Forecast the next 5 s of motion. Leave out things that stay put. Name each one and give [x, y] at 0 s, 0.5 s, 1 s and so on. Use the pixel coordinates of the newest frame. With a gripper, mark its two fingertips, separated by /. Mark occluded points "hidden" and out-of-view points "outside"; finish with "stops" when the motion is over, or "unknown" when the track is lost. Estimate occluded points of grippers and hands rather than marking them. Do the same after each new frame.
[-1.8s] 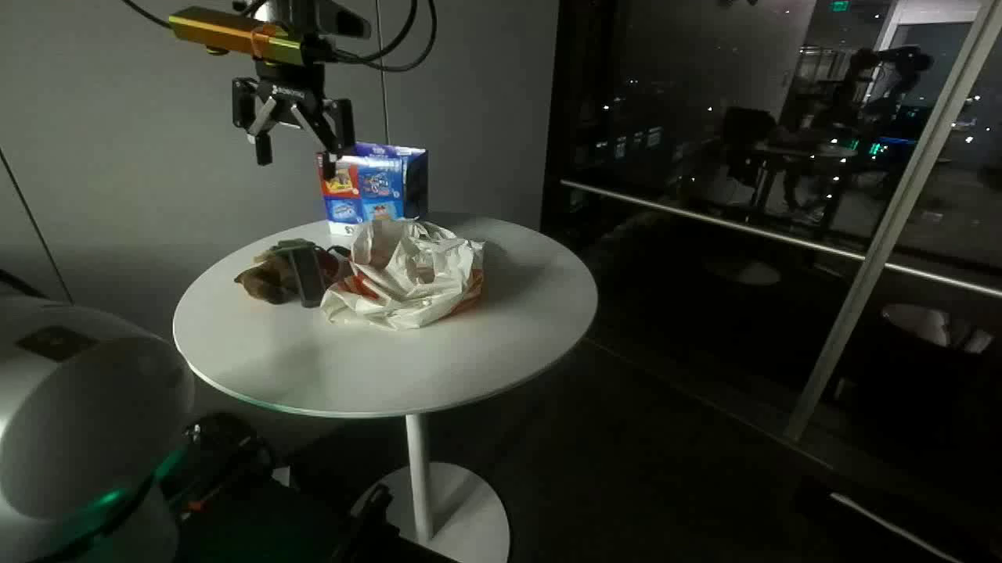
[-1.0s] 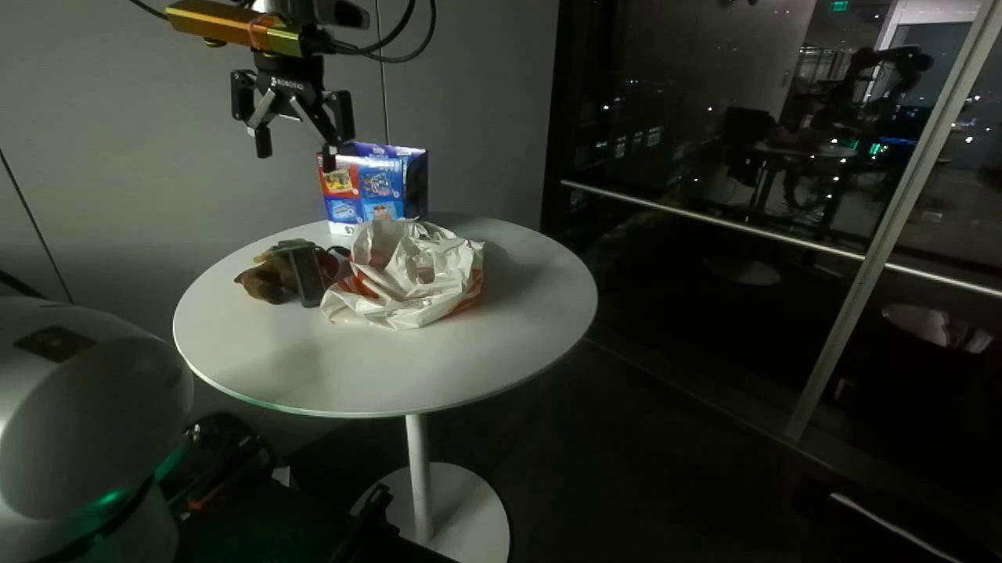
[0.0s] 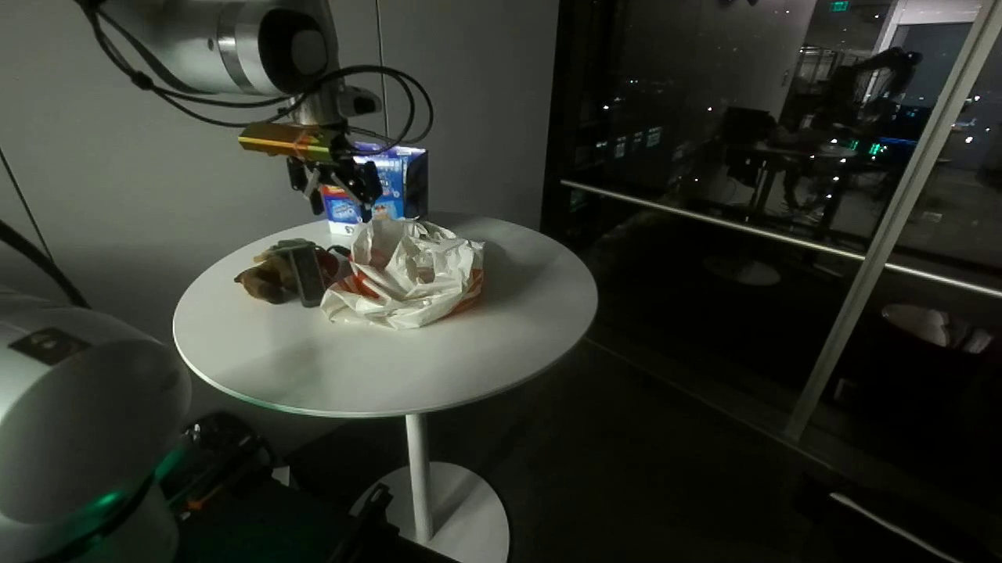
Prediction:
white and orange plastic bag: [406, 275] [406, 275] [406, 275] [406, 275] [405, 275] [404, 275] [403, 276] [395, 285] [388, 292] stops
gripper: [368, 220]/[323, 214] [414, 230]/[379, 233] [413, 241]/[379, 244] [430, 244]/[399, 248] [431, 247]/[414, 249] [423, 244]/[422, 244] [428, 240]/[427, 240] [369, 238]/[368, 238] [345, 238]/[323, 227] [319, 216]/[273, 198] [319, 222]/[274, 203]

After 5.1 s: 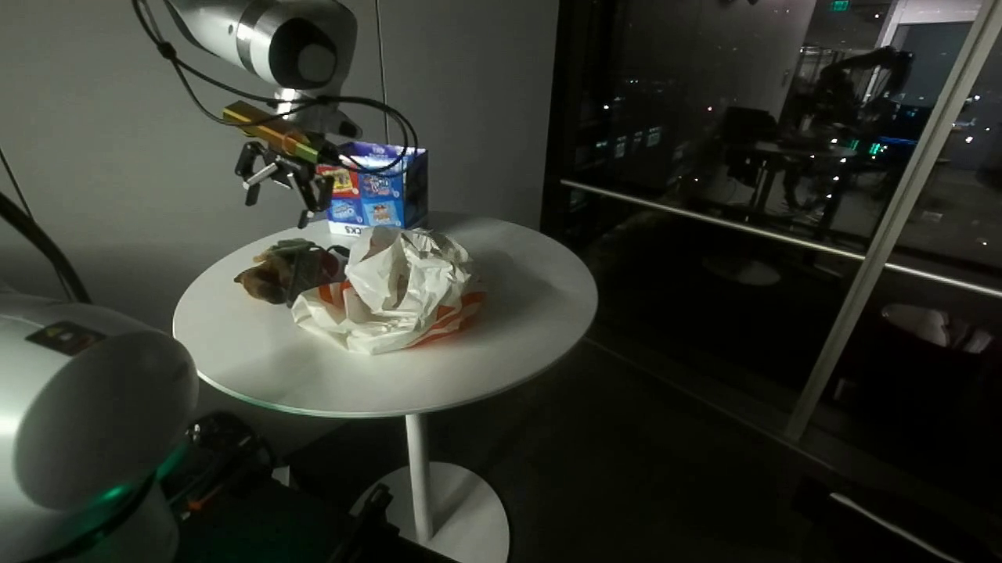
gray rectangular block: [308, 277] [308, 277] [308, 277] [308, 277] [308, 277] [309, 277] [308, 274] [296, 246] [342, 226] [382, 216] [403, 268]
gripper: [304, 227]/[257, 207] [248, 257]/[193, 243] [280, 272]/[228, 275] [307, 256]/[260, 265] [318, 267]/[273, 278] [333, 269]/[291, 280] [325, 275]/[299, 282] [312, 233]/[285, 237] [369, 186]/[344, 195] [397, 208]/[374, 217] [417, 233]/[391, 242]

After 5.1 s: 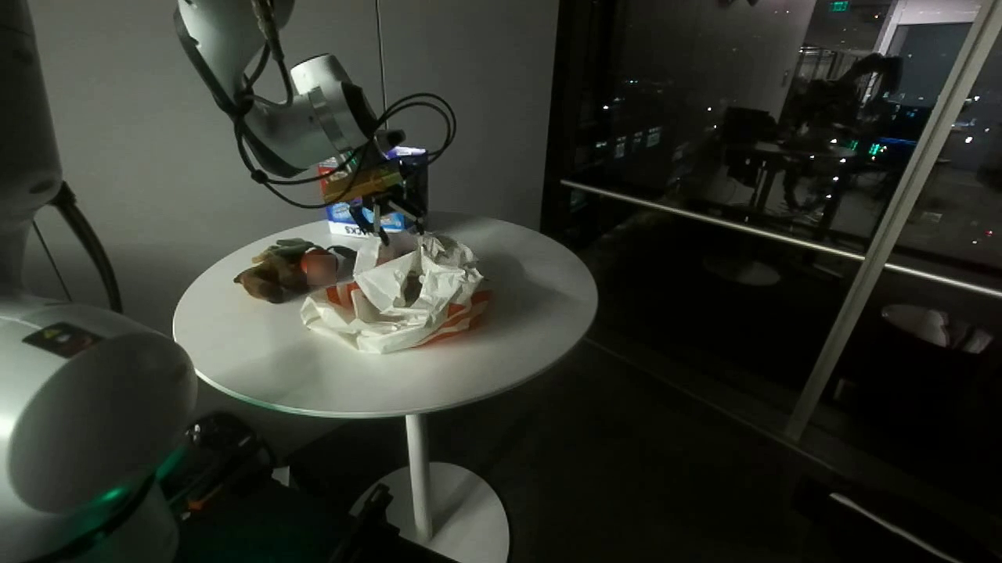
brown plush animal: [277, 274] [277, 274] [277, 274] [277, 274] [277, 274] [281, 273] [288, 271] [294, 258] [316, 212] [354, 186] [370, 218]
gripper: [421, 232]/[391, 243] [375, 221]/[333, 226] [288, 218]/[239, 217] [291, 231]/[242, 229] [279, 261]/[231, 262] [289, 274]/[244, 280] [291, 275]/[266, 279] [281, 271]/[276, 272] [299, 203]/[296, 203] [358, 184]/[355, 185] [377, 226]/[374, 227]

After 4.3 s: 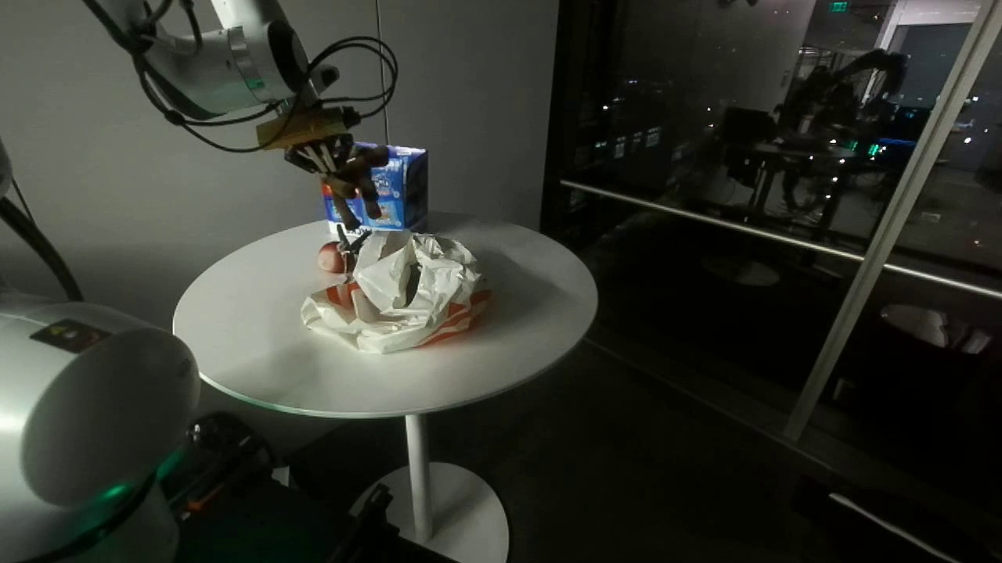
brown plush animal: [349, 175] [365, 208] [380, 240] [393, 266] stops
red plush vegetable with green leaves: [338, 255] [338, 255] [338, 255] [338, 255] [338, 255] [338, 255] [338, 255] [338, 255] [339, 255] [345, 252] [357, 234]
gripper: [339, 182]/[335, 183] [376, 209]/[373, 211] [375, 255]/[372, 256] [375, 254]/[350, 262] [326, 209]/[283, 219] [312, 236]/[269, 246] [320, 243]/[279, 254] [346, 245]/[309, 261] [356, 250]/[324, 265] [351, 252]/[338, 258] [362, 236]/[355, 239]

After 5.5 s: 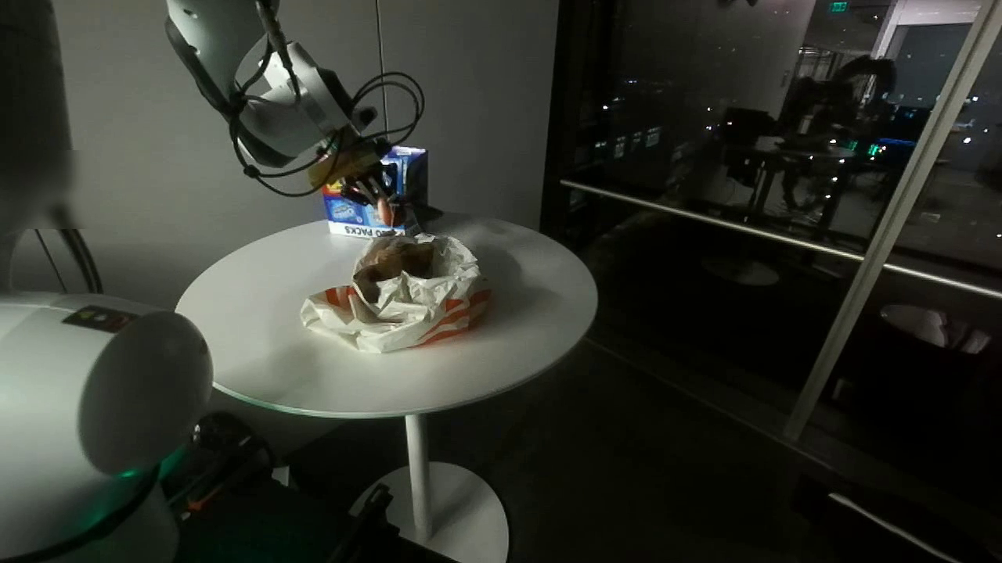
red plush vegetable with green leaves: [387, 211] [396, 235] [405, 258] [413, 279] [407, 270] stops
gripper: [395, 210]/[388, 213] [409, 222]/[402, 226] [403, 263]/[396, 267] [424, 279]/[417, 283] [414, 268]/[398, 272] [412, 235]/[377, 241] [392, 229]/[352, 233] [384, 242]/[343, 248] [381, 249]/[340, 263] [371, 258]/[330, 272] [361, 276]/[329, 286]

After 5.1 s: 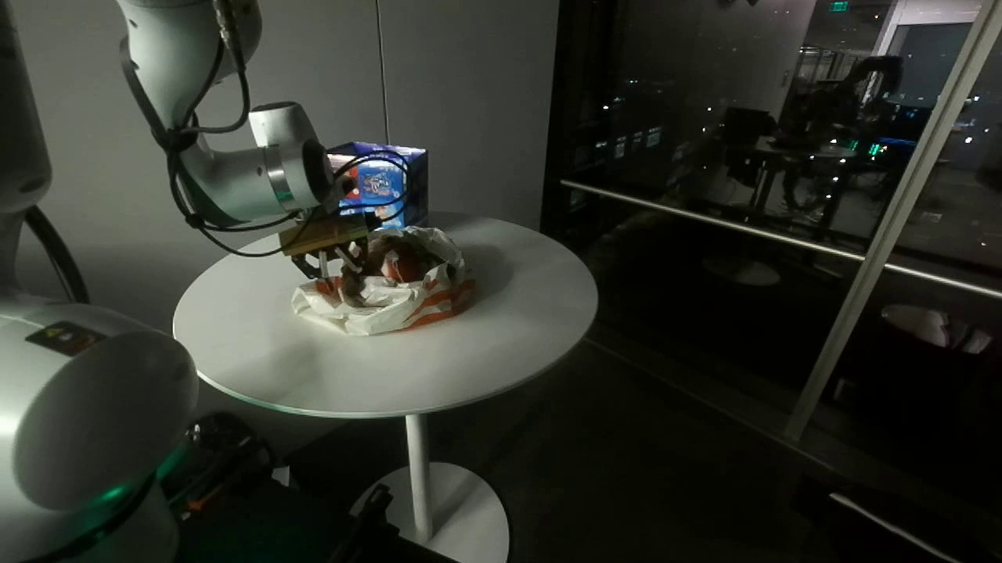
gripper: [358, 280]/[332, 288] [349, 281]/[342, 283] [363, 257]/[357, 260] [370, 252]/[365, 256] [352, 265]/[346, 268] [354, 255]/[330, 263] [358, 255]/[316, 266] [351, 263]/[314, 272] [338, 272]/[327, 274] [343, 272]/[324, 276] [364, 265]/[322, 279]

